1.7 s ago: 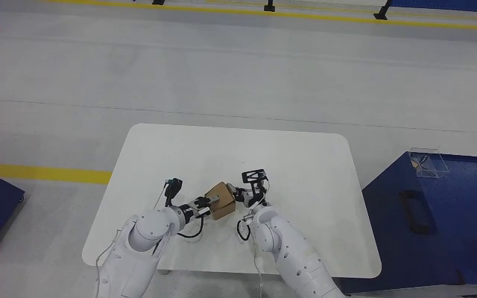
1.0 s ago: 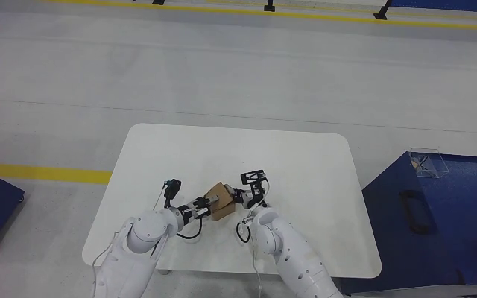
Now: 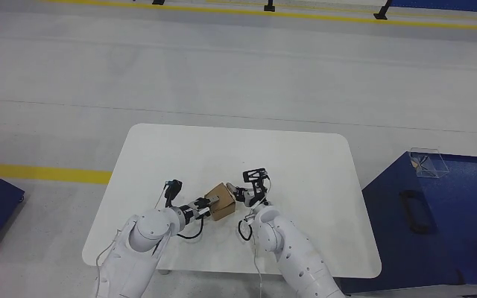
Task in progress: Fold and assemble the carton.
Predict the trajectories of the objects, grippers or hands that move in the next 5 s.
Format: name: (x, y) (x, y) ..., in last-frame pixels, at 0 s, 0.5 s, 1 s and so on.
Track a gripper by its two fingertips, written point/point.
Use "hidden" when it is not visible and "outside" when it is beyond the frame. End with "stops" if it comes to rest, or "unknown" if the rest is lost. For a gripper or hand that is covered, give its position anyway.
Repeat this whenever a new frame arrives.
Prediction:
brown cardboard carton: (220, 202) (220, 202) (221, 203) (221, 203) (220, 203) (217, 203) (217, 203) (220, 199) (223, 197) (225, 198) (241, 211)
robot's left gripper: (207, 208)/(218, 197) (207, 210)/(218, 198) (205, 208)/(217, 195) (194, 197)/(214, 183) (201, 189)/(229, 205) (199, 189)/(223, 223) (204, 192)/(223, 216) (209, 191)/(222, 207) (210, 189)/(226, 206) (210, 189)/(226, 206) (229, 203)/(239, 211)
robot's right gripper: (226, 185)/(260, 178) (226, 182)/(259, 176) (225, 188)/(258, 180) (230, 181)/(263, 175) (230, 185)/(263, 177) (222, 188)/(253, 176) (228, 181)/(260, 173) (244, 170)/(276, 167) (266, 166)/(300, 166) (266, 166)/(300, 166) (270, 167)/(304, 167)

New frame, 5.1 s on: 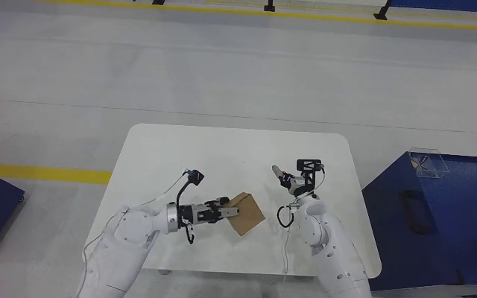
brown cardboard carton: (244, 214) (244, 213) (235, 210) (231, 209) (231, 209) (231, 209) (232, 209) stops
robot's left gripper: (231, 206)/(238, 210) (232, 211)/(240, 206) (216, 206)/(232, 197) (215, 189)/(237, 199) (233, 203)/(233, 203) (235, 206)/(235, 206) (236, 204)/(236, 204) (239, 205)/(239, 205) (238, 192)/(238, 193) (221, 187)/(242, 202) (216, 186)/(243, 207)

